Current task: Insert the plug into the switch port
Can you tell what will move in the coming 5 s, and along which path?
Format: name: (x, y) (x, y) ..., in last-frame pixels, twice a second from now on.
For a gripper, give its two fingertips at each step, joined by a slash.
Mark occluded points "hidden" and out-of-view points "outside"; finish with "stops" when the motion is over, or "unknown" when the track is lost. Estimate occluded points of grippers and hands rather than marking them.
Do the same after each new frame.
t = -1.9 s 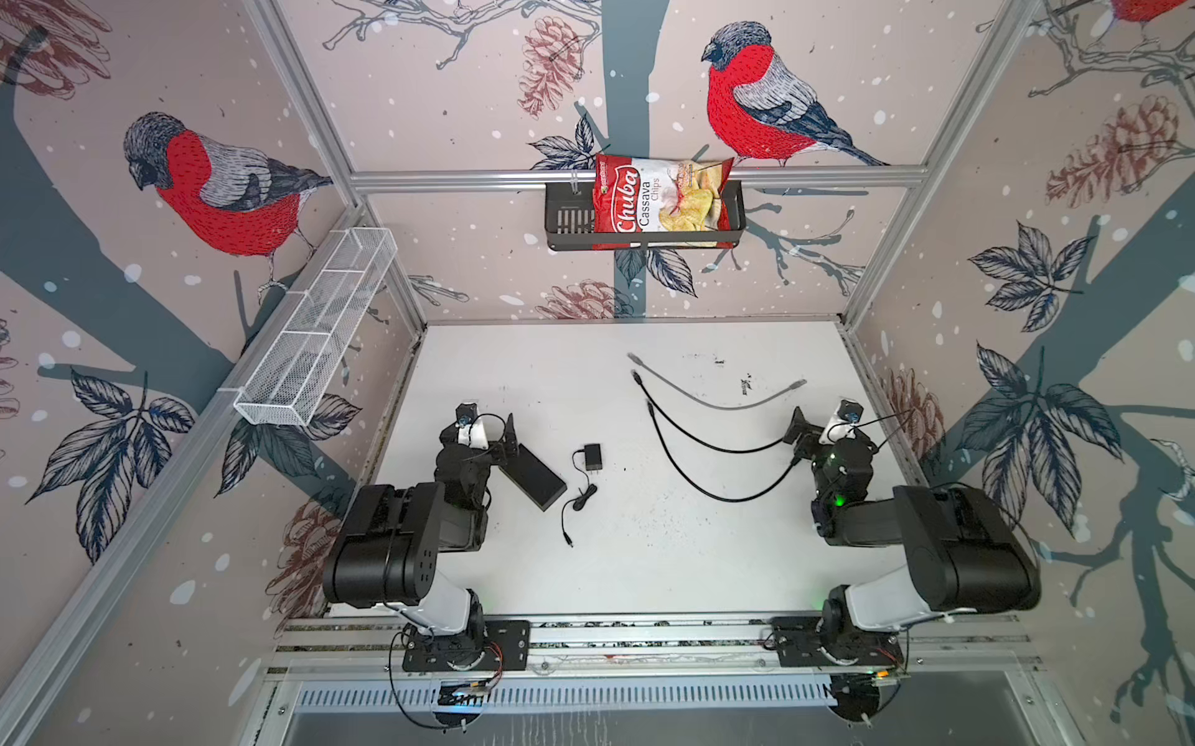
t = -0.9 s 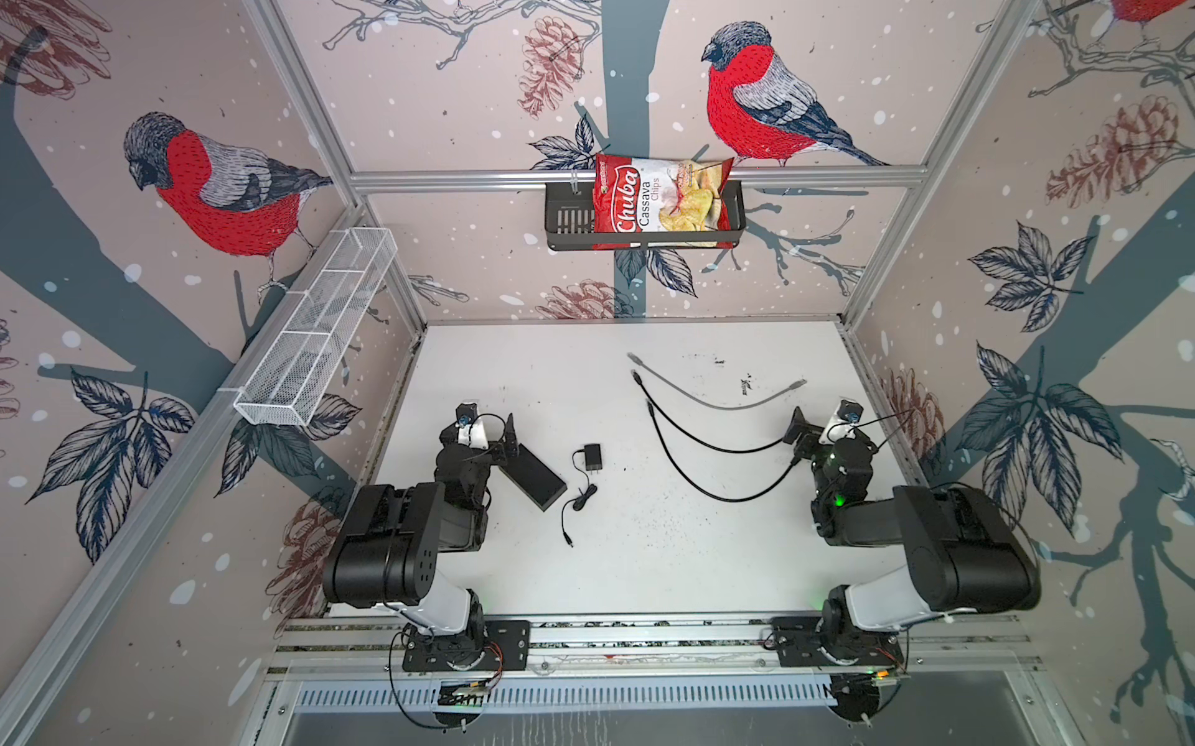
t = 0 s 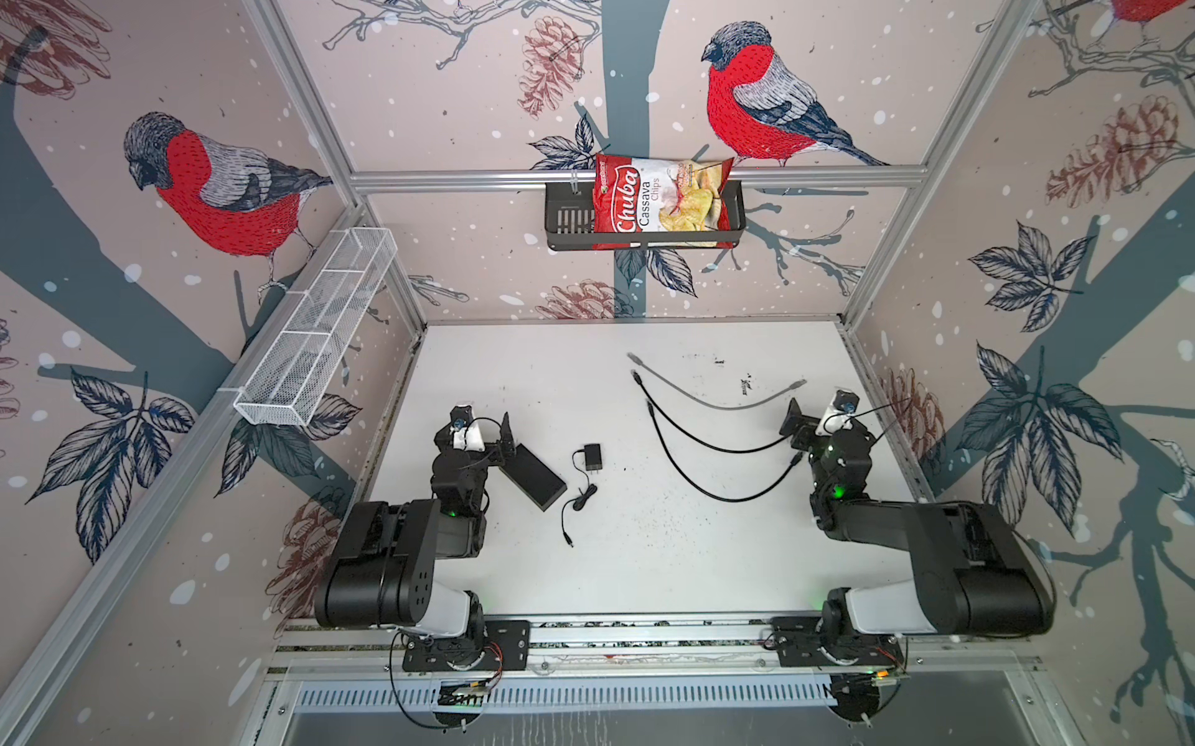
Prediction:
black rectangular network switch: (532, 476) (532, 476) (532, 476) (532, 476) (532, 476) (532, 476) (532, 476) (535, 476) (549, 468) (565, 465) (580, 463)
black power adapter with cord and plug: (584, 481) (584, 481) (584, 481) (584, 481) (584, 481) (584, 481) (584, 481) (586, 483) (598, 482) (616, 482) (633, 484)
robot's left gripper: (458, 417)/(504, 415) (456, 405)/(502, 396) (482, 416)/(524, 399) (516, 458)/(557, 440) (513, 464)/(554, 444) (505, 469)/(545, 447) (501, 478)/(540, 455) (511, 467)/(551, 450) (535, 451)/(574, 443) (572, 442)/(609, 445) (584, 440)/(619, 447)
robot's right gripper: (793, 402)/(840, 411) (771, 392)/(818, 400) (749, 391)/(794, 398) (688, 416)/(730, 413) (614, 440)/(652, 427) (579, 449)/(611, 435) (575, 456)/(606, 441) (581, 458)/(609, 444) (601, 454)/(628, 443) (637, 461)/(666, 452) (655, 474)/(685, 466)

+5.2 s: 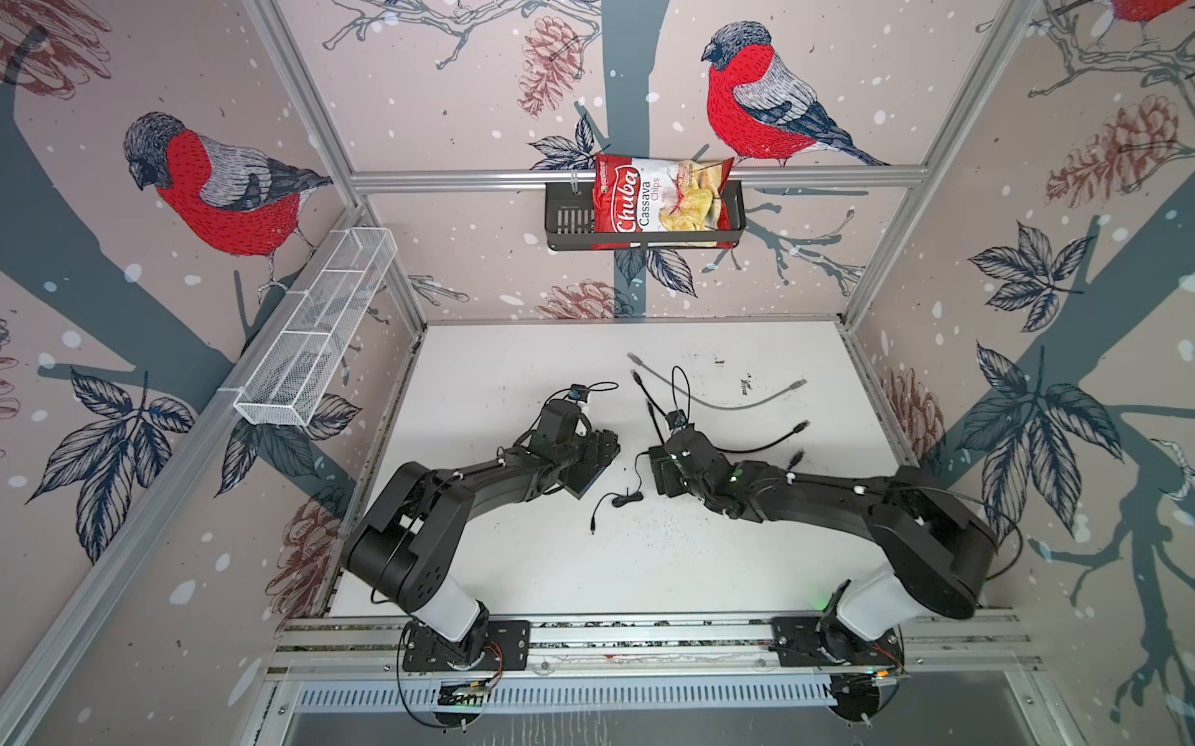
black power adapter with cord and plug: (640, 485) (638, 492) (635, 502) (633, 502) (647, 489) (660, 473) (671, 464) (678, 464) (681, 464) stops
robot's left gripper: (579, 430)/(615, 437) (556, 433)/(598, 436) (541, 438)/(584, 436) (540, 441)/(582, 440) (549, 436)/(587, 437) (577, 421)/(613, 424) (605, 426)/(640, 429) (616, 427)/(650, 431) (620, 427)/(645, 429) (634, 426)/(643, 427) (634, 430)/(645, 431)
robot's right gripper: (654, 466)/(685, 456) (633, 498)/(651, 469) (621, 512)/(629, 482) (620, 503)/(623, 492) (640, 484)/(641, 482) (652, 460)/(654, 458) (660, 452)/(662, 451) (665, 450)/(667, 449) (667, 449)/(670, 448) (675, 450)/(677, 449) (678, 449)/(680, 448)

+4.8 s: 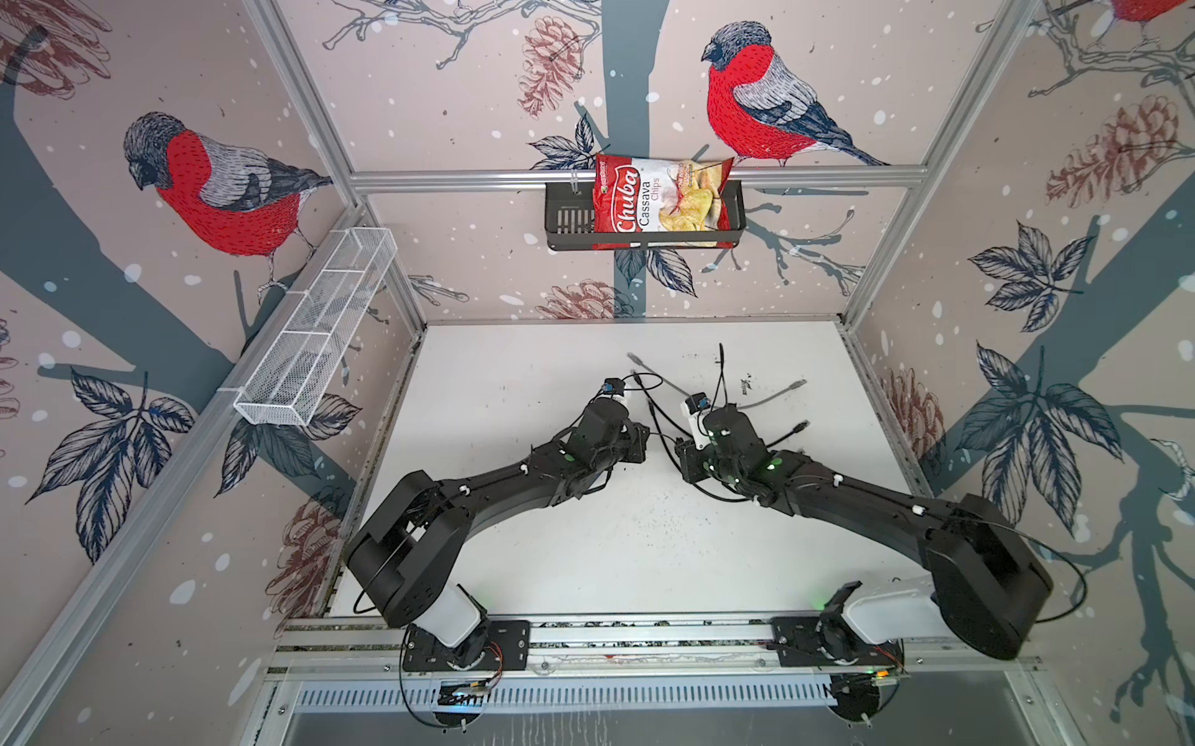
robot's left gripper: (636, 429)/(647, 429) (634, 432)/(641, 432) (641, 429)/(646, 429) (641, 429)/(645, 429) (653, 423)/(657, 423) (649, 428)/(652, 429) (653, 425)/(656, 427) (655, 430)/(658, 431) stops
robot's right gripper: (677, 449)/(679, 448) (680, 448)/(683, 447) (681, 448)/(683, 447) (676, 456)/(683, 453) (680, 455)/(688, 447) (683, 451)/(694, 435) (676, 460)/(684, 442) (665, 447)/(671, 432) stops

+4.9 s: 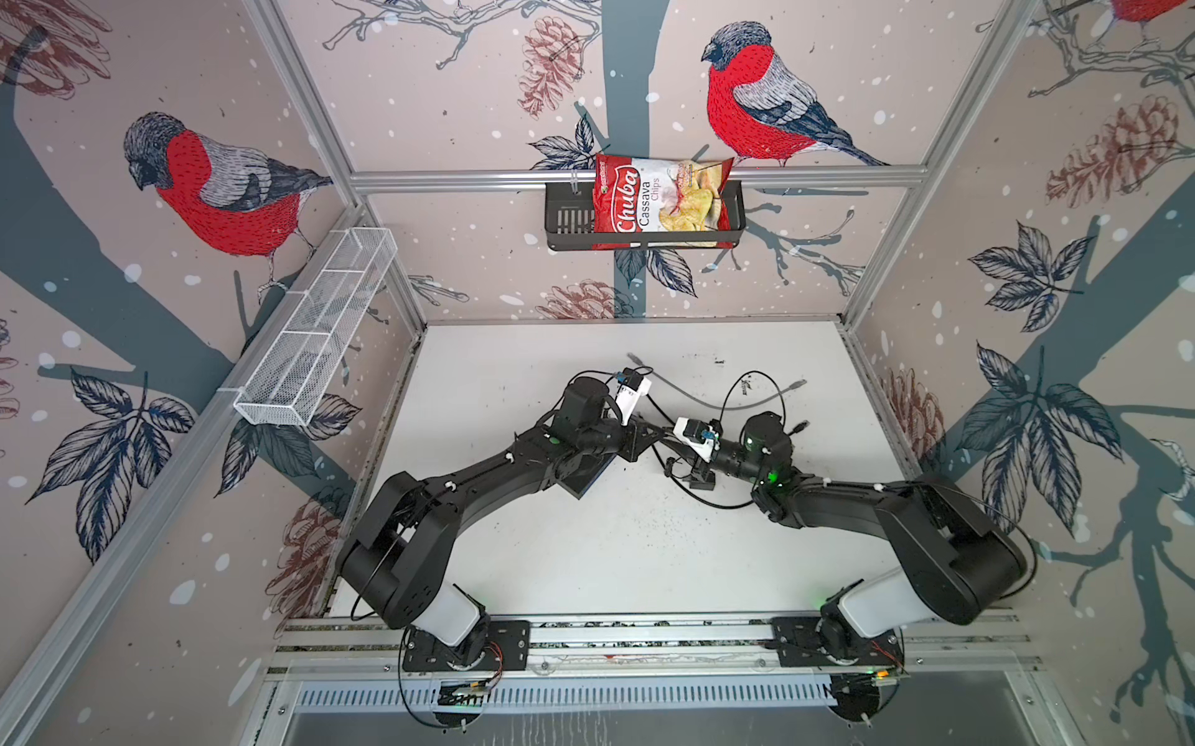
robot's left gripper: (661, 430)/(663, 432) (663, 427)/(666, 429) (642, 418)/(675, 433) (627, 411)/(661, 423) (628, 415)/(662, 426) (630, 416)/(663, 425) (628, 418)/(661, 427) (598, 409)/(640, 417) (578, 404)/(617, 428) (578, 418)/(604, 450) (578, 435)/(601, 467)

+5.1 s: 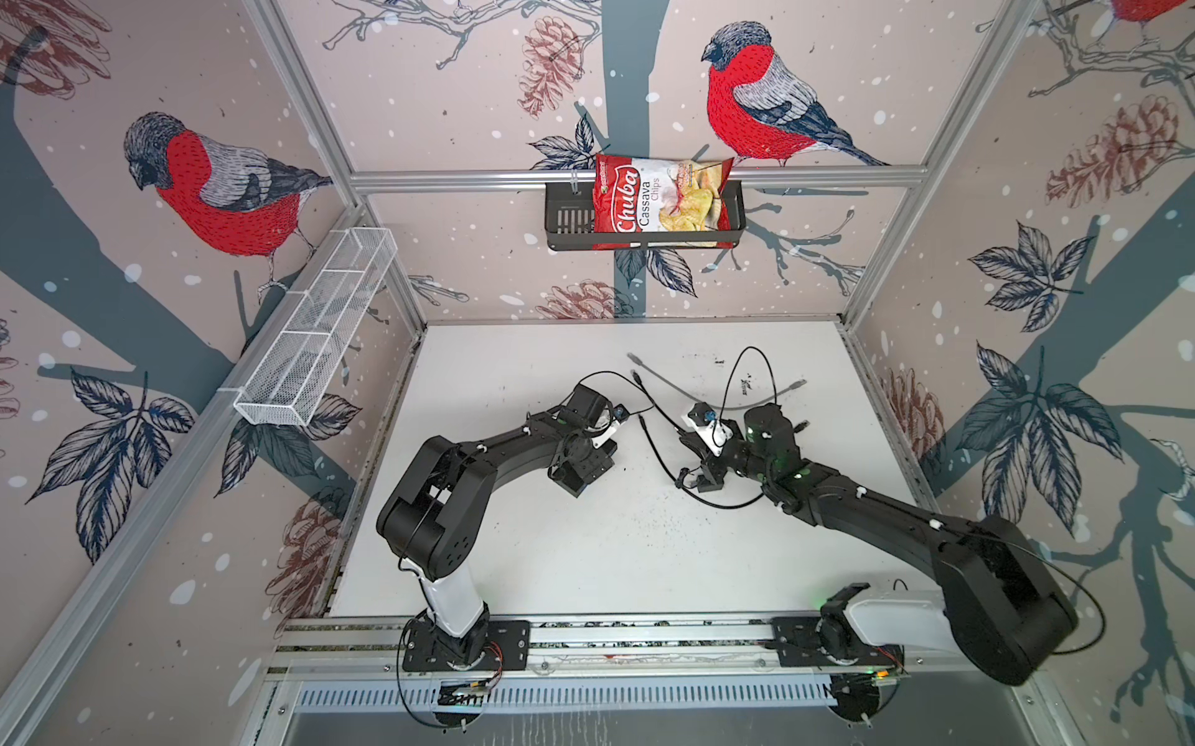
black rectangular network switch: (583, 464) (586, 464) (594, 461) (592, 459) (590, 458) (593, 449) (598, 429) (602, 419) (604, 424) stops
robot's left gripper: (578, 436)/(601, 466) (584, 447)/(602, 470) (581, 448)/(604, 476) (580, 447)/(600, 472) (580, 449)/(597, 470) (584, 434)/(597, 462) (592, 413)/(602, 444) (598, 404)/(603, 433) (603, 409)/(605, 437) stops
robot's right gripper: (682, 439)/(683, 438) (682, 438)/(683, 437) (684, 440)/(685, 438) (684, 439)/(685, 438) (683, 441)/(684, 439) (675, 436)/(676, 434) (671, 435)/(672, 433) (668, 445)/(669, 444) (657, 448)/(658, 447) stops

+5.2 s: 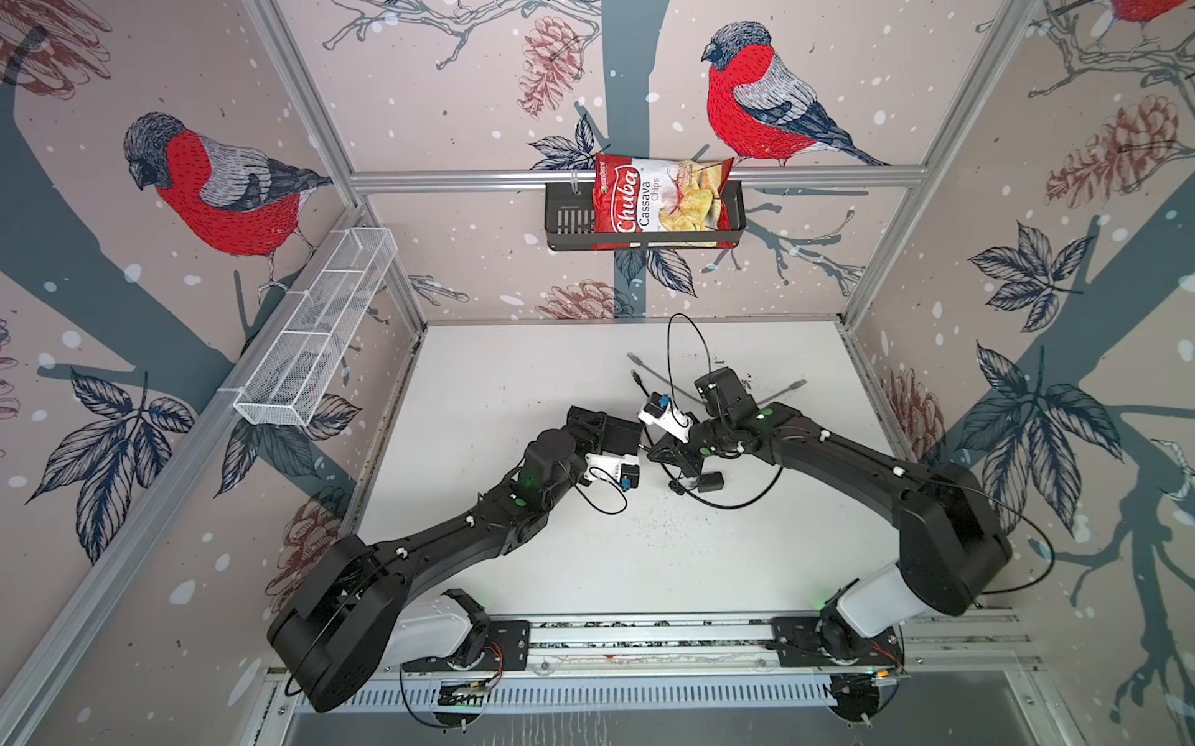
black rectangular network switch: (603, 431) (604, 431) (605, 431) (603, 434) (597, 438) (590, 446) (583, 453) (581, 459) stops
black power adapter with cord and plug: (695, 476) (695, 476) (695, 476) (694, 475) (691, 471) (686, 467) (682, 463) (669, 452) (658, 443) stops
robot's left gripper: (604, 414)/(601, 441) (606, 415)/(602, 440) (609, 416)/(605, 441) (607, 418)/(603, 444) (598, 419)/(600, 447) (595, 421)/(603, 452) (587, 419)/(603, 448) (583, 447)/(604, 469) stops
robot's right gripper: (649, 458)/(649, 456) (648, 455)/(648, 453) (646, 455)/(647, 453) (645, 456)/(646, 454) (640, 445)/(643, 435) (640, 431)/(657, 393) (680, 385)/(717, 364) (702, 379)/(745, 374) (686, 418)/(717, 412) (676, 445)/(699, 439) (672, 464)/(692, 458)

